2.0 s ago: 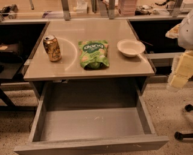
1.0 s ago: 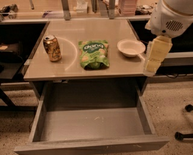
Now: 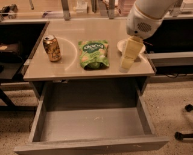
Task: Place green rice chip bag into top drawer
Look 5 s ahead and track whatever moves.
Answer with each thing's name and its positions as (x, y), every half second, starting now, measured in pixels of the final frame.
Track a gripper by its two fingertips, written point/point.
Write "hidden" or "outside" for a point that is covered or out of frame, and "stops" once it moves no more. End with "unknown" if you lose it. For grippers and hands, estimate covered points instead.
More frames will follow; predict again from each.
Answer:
robot gripper with yellow fingers: (123, 71)/(127, 29) (114, 70)/(119, 30) (105, 68)/(111, 31) (98, 66)/(104, 31) (94, 63)/(99, 30) (91, 60)/(96, 30) (90, 58)/(95, 30) (91, 61)/(96, 34) (91, 64)/(96, 37) (91, 67)/(96, 40) (91, 69)/(95, 43)

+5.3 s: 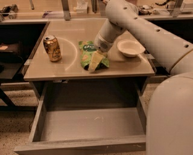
green rice chip bag: (94, 54) (94, 54) (94, 54) (93, 53) (92, 51) (92, 53) (93, 53) (98, 63) (104, 72) (108, 78) (109, 91)
robot gripper with yellow fingers: (91, 71)/(95, 45) (90, 69)/(94, 53) (90, 68)/(93, 57) (91, 65)/(93, 58) (92, 59)/(93, 53) (94, 61)/(95, 55) (94, 62)/(96, 56) (99, 72)/(100, 65) (103, 82)/(104, 75) (107, 89)/(107, 81) (108, 101)/(108, 93)

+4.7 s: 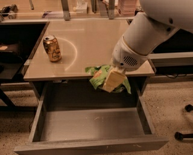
green rice chip bag: (108, 78) (109, 96) (107, 113) (105, 113) (97, 113) (90, 110) (87, 111) (86, 112) (86, 112) (86, 115) (85, 122)
robot gripper with yellow fingers: (107, 89)/(107, 81) (107, 107)/(107, 99) (103, 124)/(104, 116) (101, 124)/(103, 116) (93, 123)/(95, 116) (88, 120)/(90, 113) (84, 120)/(86, 114) (84, 121)/(85, 114) (84, 121)/(86, 114) (82, 124)/(87, 111) (80, 130)/(92, 102)

